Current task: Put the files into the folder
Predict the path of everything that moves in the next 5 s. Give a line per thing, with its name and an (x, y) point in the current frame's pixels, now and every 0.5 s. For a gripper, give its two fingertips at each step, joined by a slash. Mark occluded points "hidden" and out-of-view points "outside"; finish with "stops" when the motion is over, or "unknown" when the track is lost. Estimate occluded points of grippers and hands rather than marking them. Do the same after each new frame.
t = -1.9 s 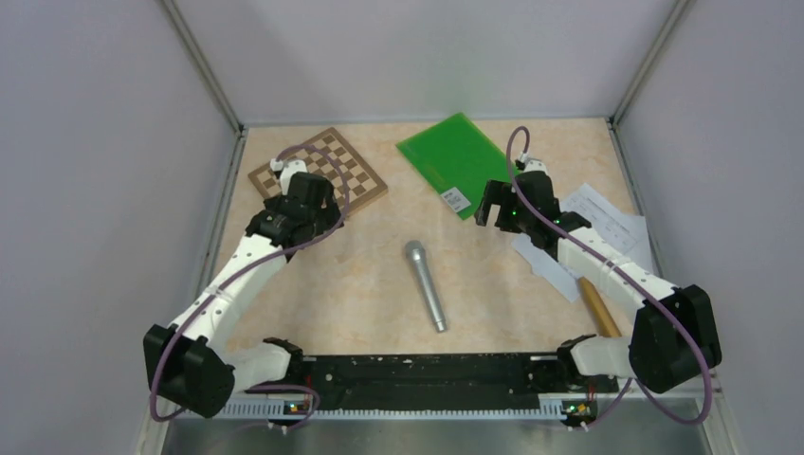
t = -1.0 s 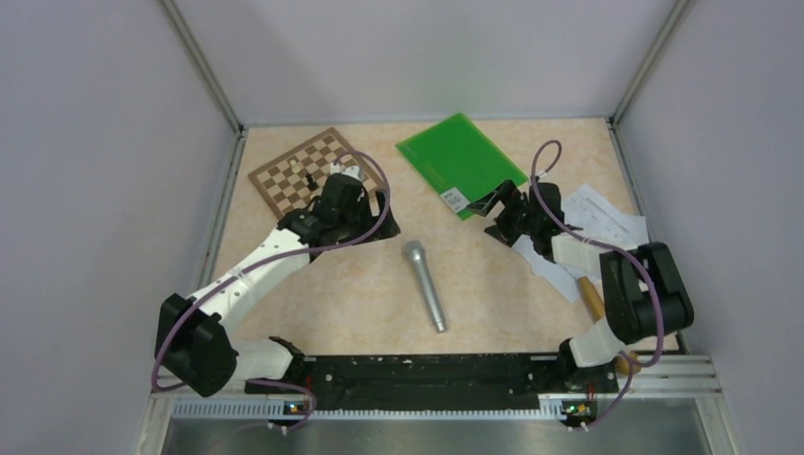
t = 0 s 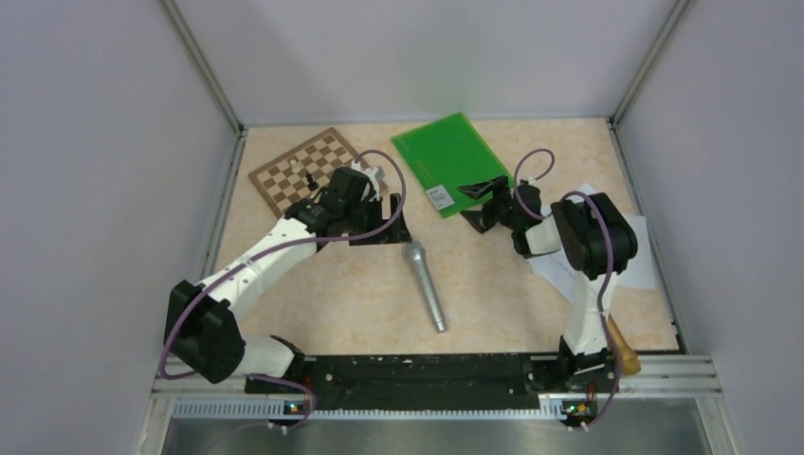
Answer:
green folder: (452, 165) (450, 164) (447, 164) (445, 163) (444, 163) (443, 163) (441, 162) (441, 162) (448, 166) (455, 171) (480, 172)
robot's left gripper: (380, 241)/(411, 239) (376, 243)/(407, 241) (374, 243)/(405, 241) (374, 243)/(405, 241) (373, 242)/(404, 240) (373, 242)/(404, 240) (372, 242)/(404, 240) (372, 243)/(403, 241) (367, 243)/(399, 241) (361, 241)/(394, 239) (367, 227)/(400, 223)
robot's right gripper: (459, 187)/(461, 210) (457, 181)/(457, 203) (457, 180)/(456, 202) (451, 182)/(452, 205) (449, 182)/(450, 205) (446, 189)/(450, 212) (433, 185)/(437, 208) (432, 181)/(434, 204) (437, 171)/(438, 194) (451, 183)/(451, 183) (475, 166)/(475, 166)

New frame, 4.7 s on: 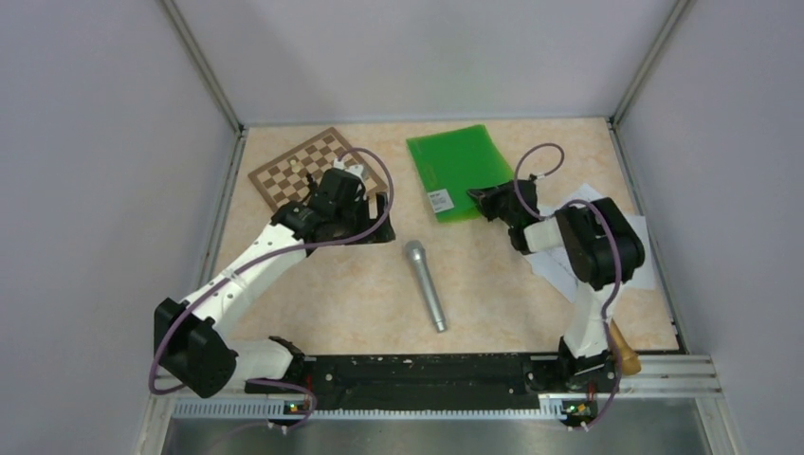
green folder: (462, 173) (496, 171) (517, 174) (491, 195) (487, 199) (487, 199) (485, 197) (481, 194) (476, 192) stops
robot's left gripper: (361, 238)/(393, 236) (366, 218)/(399, 213) (372, 198)/(402, 189) (382, 163)/(408, 145) (404, 171)/(430, 153) (413, 187)/(436, 173) (420, 186)/(420, 186) (419, 182)/(419, 182) (410, 181)/(410, 181) (405, 182)/(405, 182) (373, 186)/(398, 184)
robot's right gripper: (468, 190)/(468, 190) (485, 155)/(485, 155) (503, 176)/(503, 176) (473, 212)/(474, 212) (458, 217)/(459, 217) (454, 222)/(455, 222) (438, 232)/(470, 211) (460, 232)/(496, 207) (537, 188)/(575, 193) (533, 196)/(562, 207) (531, 200)/(531, 200)

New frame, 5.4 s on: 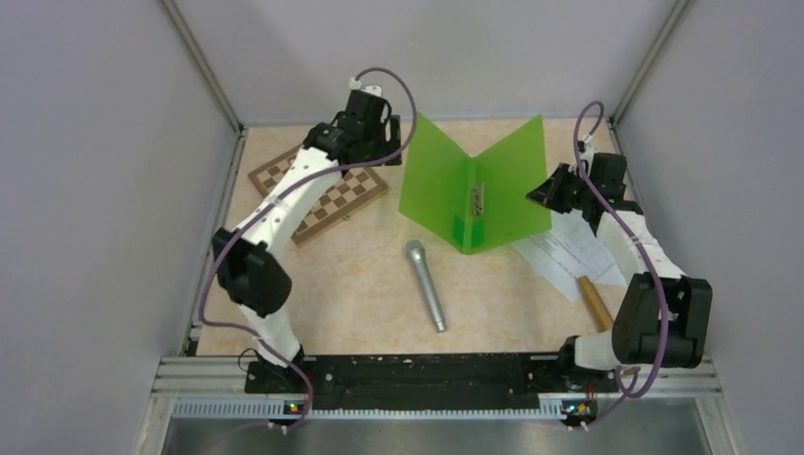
green folder: (474, 187) (474, 188) (472, 194) (464, 196) (455, 194) (460, 195) (464, 197) stops
robot's left gripper: (362, 159)/(395, 158) (405, 166)/(432, 161) (417, 203)/(441, 199) (418, 205)/(442, 201) (418, 205)/(442, 200) (418, 204)/(441, 201) (416, 206)/(439, 204) (388, 223)/(414, 213) (411, 268)/(435, 261) (421, 252)/(445, 246) (432, 250)/(455, 246)
robot's right gripper: (527, 195)/(528, 196) (526, 198)/(526, 198) (533, 204)/(537, 205) (535, 182)/(568, 189) (481, 159)/(512, 162) (501, 205)/(520, 211) (504, 223)/(505, 223) (502, 224)/(504, 225) stops

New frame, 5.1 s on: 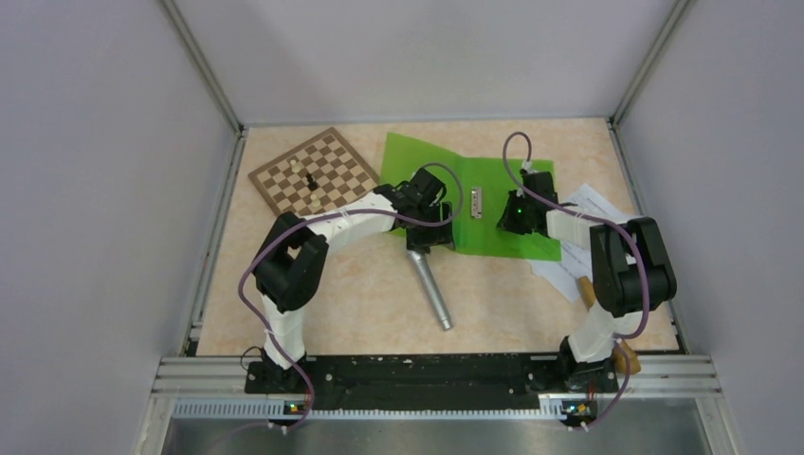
green folder: (467, 201) (467, 199) (469, 197) (469, 198) (465, 204) (464, 205) (468, 208) (469, 237) (464, 255) stops
silver microphone: (430, 285) (419, 290) (402, 298) (386, 309) (370, 323) (364, 329) stops
robot's left gripper: (430, 251)/(453, 248) (419, 259)/(442, 258) (415, 258)/(439, 258) (428, 197)/(448, 193) (414, 211)/(433, 206) (413, 216)/(432, 211) (409, 215)/(428, 210) (406, 213)/(425, 208) (387, 241)/(406, 235) (380, 217)/(399, 211) (354, 211)/(373, 204)
robot's right gripper: (497, 226)/(499, 227) (495, 226)/(497, 227) (494, 226)/(496, 226) (494, 226)/(496, 227) (482, 210)/(497, 214) (472, 199)/(483, 201) (476, 205)/(478, 205) (475, 239)/(477, 239) (475, 249)/(477, 249) stops

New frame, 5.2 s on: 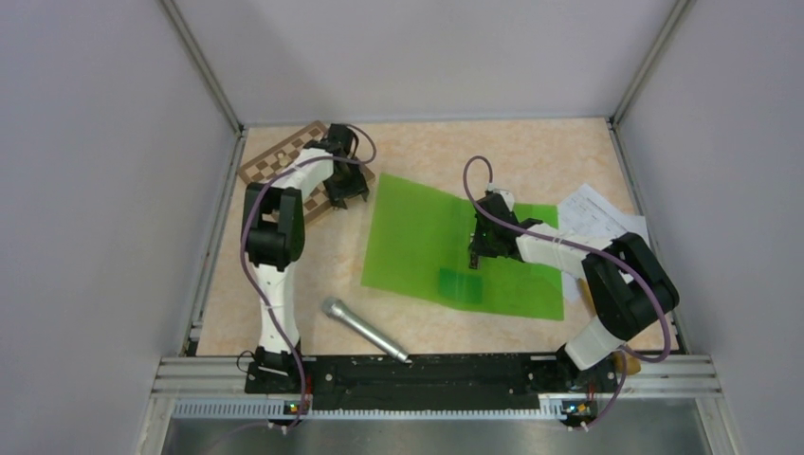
green folder: (462, 251) (461, 246) (453, 242) (454, 242) (454, 243) (454, 244) (455, 245) (454, 244) (443, 247) stops
robot's left gripper: (346, 207)/(364, 200) (355, 200)/(375, 192) (382, 178)/(402, 169) (392, 212)/(410, 204) (390, 220)/(407, 211) (392, 232)/(409, 225) (388, 228)/(405, 223) (389, 217)/(406, 212) (391, 213)/(409, 209) (405, 225)/(424, 224) (405, 233)/(423, 232)
robot's right gripper: (474, 249)/(476, 249) (467, 242)/(469, 242) (462, 238)/(464, 238) (453, 238)/(468, 239) (480, 210)/(505, 214) (519, 225)/(544, 235) (519, 233)/(548, 243) (526, 243)/(547, 251) (530, 249)/(531, 249) (512, 252)/(530, 261) (513, 238)/(525, 247)

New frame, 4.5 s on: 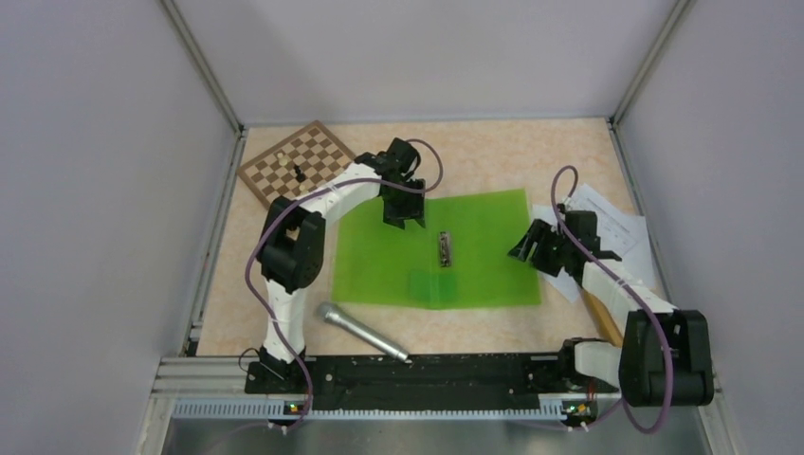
green folder: (437, 251) (438, 249) (442, 248) (451, 248) (459, 248) (461, 246) (463, 245) stops
robot's left gripper: (404, 227)/(423, 225) (406, 233)/(424, 232) (414, 229)/(431, 228) (425, 233)/(442, 233) (444, 247)/(454, 249) (452, 259)/(460, 260) (457, 259)/(463, 259) stops
robot's right gripper: (510, 253)/(529, 262) (513, 238)/(524, 247) (516, 242)/(517, 242) (533, 256)/(533, 256) (535, 261)/(535, 262) (535, 265)/(535, 265) stops

